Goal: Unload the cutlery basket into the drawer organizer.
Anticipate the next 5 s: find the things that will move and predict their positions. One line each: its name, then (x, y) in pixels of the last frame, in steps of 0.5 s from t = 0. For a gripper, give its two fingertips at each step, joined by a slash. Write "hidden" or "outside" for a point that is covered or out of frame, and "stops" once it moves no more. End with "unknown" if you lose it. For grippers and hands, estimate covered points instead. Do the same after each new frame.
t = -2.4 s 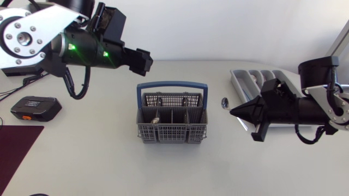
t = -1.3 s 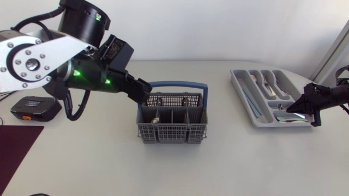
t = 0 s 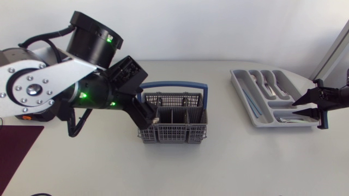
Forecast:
small metal teaspoon: (158, 126) hidden (158, 126) (158, 126) (158, 126) (157, 126) (154, 126) (151, 126) hidden hidden hidden
robot's left gripper: (142, 92)/(157, 111) (147, 99)/(161, 121) (153, 93)/(168, 113) (154, 103)/(166, 122) (158, 105)/(169, 123) (150, 107)/(160, 123) (147, 107)/(157, 122) (140, 106)/(149, 119) (136, 112)/(142, 120) (137, 109)/(138, 110) (132, 94)/(133, 95)
robot's right gripper: (291, 115)/(291, 107) (273, 125)/(273, 115) (254, 135)/(255, 124) (244, 139)/(246, 126) (243, 140)/(244, 128) (242, 140)/(244, 128) (242, 141)/(244, 128) (242, 141)/(244, 128) (241, 141)/(243, 128) (240, 141)/(242, 128) (237, 142)/(239, 128)

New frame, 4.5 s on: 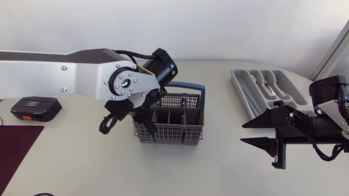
small metal teaspoon: hidden hidden (148, 106) (172, 119) (189, 129) (193, 132) (195, 132) (226, 126) (273, 117) (297, 114) (300, 115)
robot's left gripper: (137, 109)/(138, 110) (132, 94)/(133, 95) (135, 94)/(136, 95) (167, 117)/(168, 118) (182, 120)/(182, 121) (183, 122)/(183, 123) (181, 118)/(185, 124) (161, 84)/(180, 101) (143, 75)/(165, 92) (140, 78)/(162, 95) (141, 78)/(163, 96)
robot's right gripper: (240, 141)/(242, 128) (237, 142)/(239, 128) (232, 140)/(234, 125) (217, 136)/(220, 117) (196, 143)/(198, 126) (185, 135)/(186, 130) (185, 134)/(185, 133) (216, 133)/(216, 133) (270, 119)/(270, 119) (294, 117)/(294, 117) (294, 119)/(294, 119)

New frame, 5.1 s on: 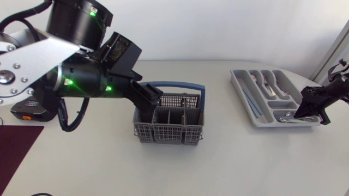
robot's left gripper: (141, 78)/(163, 96) (128, 76)/(150, 91) (103, 83)/(126, 95) (107, 98)/(122, 107) (125, 110)/(128, 112) (136, 116)/(137, 117) (137, 113)/(139, 114) (137, 114)/(138, 115) (124, 105)/(126, 106) (103, 91)/(121, 99) (69, 80)/(96, 87)
robot's right gripper: (294, 119)/(294, 119) (288, 115)/(287, 108) (271, 108)/(271, 96) (224, 117)/(227, 109) (206, 118)/(206, 117) (202, 120)/(202, 120) (201, 114)/(201, 114) (202, 113)/(202, 113) (214, 111)/(214, 111) (232, 105)/(244, 94) (257, 94)/(282, 81)

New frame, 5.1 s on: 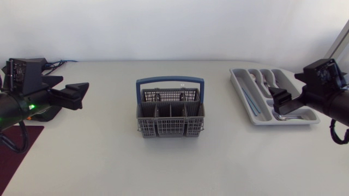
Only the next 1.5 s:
robot's left gripper: (64, 78)/(92, 86) (43, 81)/(75, 89) (36, 97)/(69, 103) (43, 118)/(74, 120)
robot's right gripper: (266, 90)/(293, 78) (288, 93)/(324, 82) (286, 108)/(323, 103) (276, 120)/(308, 119)

